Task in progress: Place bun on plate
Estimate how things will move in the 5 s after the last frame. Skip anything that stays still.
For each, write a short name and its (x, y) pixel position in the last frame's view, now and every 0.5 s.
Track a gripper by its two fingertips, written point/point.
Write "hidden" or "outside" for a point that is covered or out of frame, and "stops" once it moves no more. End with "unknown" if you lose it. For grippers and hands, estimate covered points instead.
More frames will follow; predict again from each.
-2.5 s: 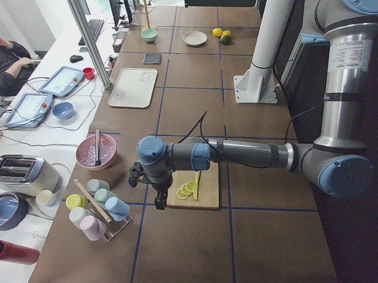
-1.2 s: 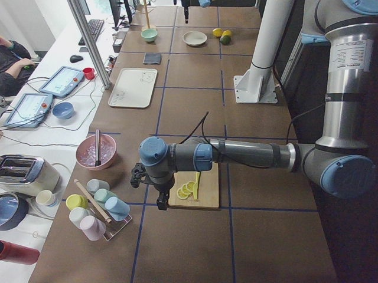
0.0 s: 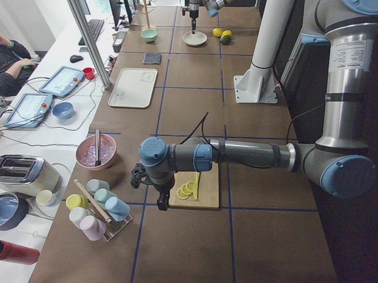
round cream plate: (194, 38) (194, 41) (193, 44) (191, 61) (188, 78) (188, 87) stops
left gripper: (162, 210)/(164, 206) (162, 210)/(164, 206) (162, 211)/(164, 206) (162, 211)/(164, 206) (162, 211)/(164, 206) (162, 211)/(164, 206) (162, 210)/(163, 205) (161, 209)/(163, 204) (159, 203)/(161, 198) (154, 193)/(157, 188) (150, 182)/(154, 178)
right gripper: (194, 34)/(194, 32) (193, 34)/(193, 33) (192, 36)/(192, 34) (191, 52)/(191, 50) (190, 68)/(190, 66) (189, 70)/(189, 68) (185, 53)/(185, 51) (182, 35)/(182, 33) outside outside outside

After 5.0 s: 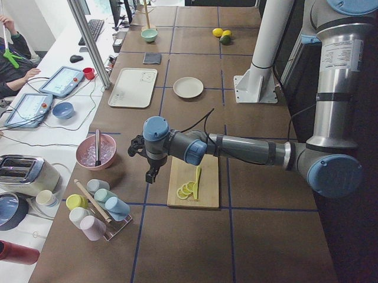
small white bun: hidden hidden (187, 149) (184, 142) (182, 134) (180, 126) (185, 106) (190, 86) (191, 83) (191, 85) (191, 87)
left gripper: (149, 183)/(153, 178) (163, 169)/(166, 165) (176, 156)/(178, 152) (178, 147)/(179, 143) (179, 138)/(181, 134) (181, 129)/(182, 125) (186, 109)/(187, 105) (192, 88)/(192, 85) (188, 89)/(189, 85) (183, 94)/(184, 90) (172, 112)/(174, 109)

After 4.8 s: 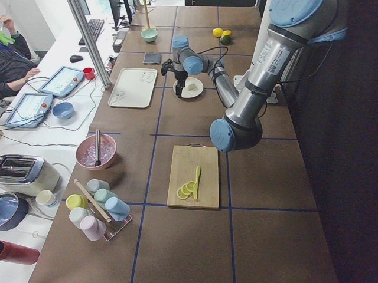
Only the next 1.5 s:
left gripper: (179, 98)/(180, 94) (157, 142)/(161, 142) (162, 178)/(165, 176) (169, 213)/(171, 209)

